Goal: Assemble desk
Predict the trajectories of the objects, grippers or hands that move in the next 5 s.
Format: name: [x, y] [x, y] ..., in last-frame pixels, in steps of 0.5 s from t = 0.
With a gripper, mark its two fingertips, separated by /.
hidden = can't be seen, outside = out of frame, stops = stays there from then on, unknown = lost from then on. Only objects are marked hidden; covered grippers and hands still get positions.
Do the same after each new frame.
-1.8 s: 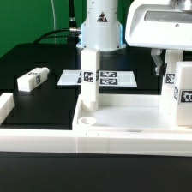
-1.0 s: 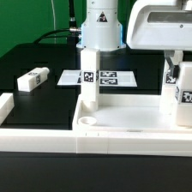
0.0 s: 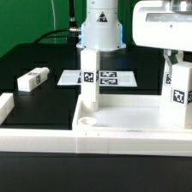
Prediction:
gripper: [179, 77]/outside [183, 76]/outside [179, 75]/outside [173, 75]/outside [169, 76]/outside [168, 79]/outside [175, 79]/outside [178, 79]/outside [177, 78]/outside [181, 78]/outside [180, 78]/outside

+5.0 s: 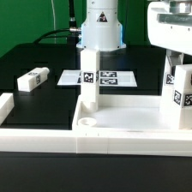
gripper: [180, 78]/outside [172, 77]/outside [170, 79]/outside [169, 81]/outside [172, 82]/outside [178, 81]/outside [177, 80]/outside [178, 79]/outside [180, 79]/outside [171, 77]/outside [171, 78]/outside

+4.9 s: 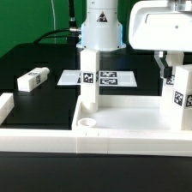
white desk leg: [184, 97] [184, 97] [184, 97] [185, 98] [183, 98] [176, 97] [170, 96] [172, 95] [174, 94] [176, 94] [176, 94]
white desk leg: [90, 76] [90, 76] [90, 76] [90, 76] [90, 75] [90, 73] [90, 71] [88, 72] [87, 72] stops
white desk leg: [172, 78] [172, 78] [172, 78] [172, 78] [172, 78] [171, 78] [169, 79] [168, 77] [166, 76] stops
white desk top: [133, 117] [133, 117] [133, 117] [133, 117] [131, 116] [126, 114] [123, 112] [124, 112] [125, 112] stops
gripper: [171, 78]/outside [172, 80]/outside [171, 81]/outside [181, 81]/outside [178, 81]/outside [167, 79]/[186, 81] [155, 78]/[184, 82] [134, 51]/[173, 52] [112, 50]/[150, 52] [102, 48]/[140, 50] [49, 42]/[82, 42]

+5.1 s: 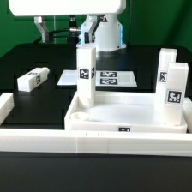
gripper: [51, 42]/[85, 42] [28, 52]/[56, 54] [14, 55]/[40, 58] [2, 67]/[25, 71] [6, 70]/[29, 74] [8, 71]/[33, 71] [10, 71]/[34, 72] [9, 74]/[32, 77] [9, 77]/[33, 79] [12, 80]/[36, 82] [18, 84]/[31, 85]

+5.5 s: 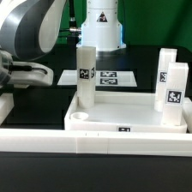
white desk leg: [29, 76] [35, 55] [32, 59] [29, 55] [29, 58] [32, 61] [37, 62] [52, 62] [68, 62] [80, 64] [78, 67]
gripper: [15, 81]/[26, 82] [21, 58]/[32, 58] [18, 62]/[30, 62] [14, 48]/[28, 48] [15, 44]/[30, 45] [17, 41]/[33, 42] [28, 34]/[45, 36] [31, 35]/[48, 37] [61, 31]/[80, 31] [70, 32]/[88, 32] [63, 32]/[82, 33]

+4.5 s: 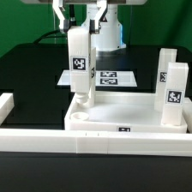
white desk leg: [80, 64] [78, 67] [77, 71] [79, 75] [82, 78] [82, 82] [81, 85] stops
gripper: [70, 32]/[88, 32] [63, 32]/[82, 33] [68, 37]/[86, 39] [71, 42]/[89, 44] [75, 47]/[93, 49] [74, 51]/[92, 53] [74, 56]/[91, 58] [74, 58]/[91, 60] [64, 57]/[100, 61] [62, 53]/[101, 57] [62, 47]/[102, 51]

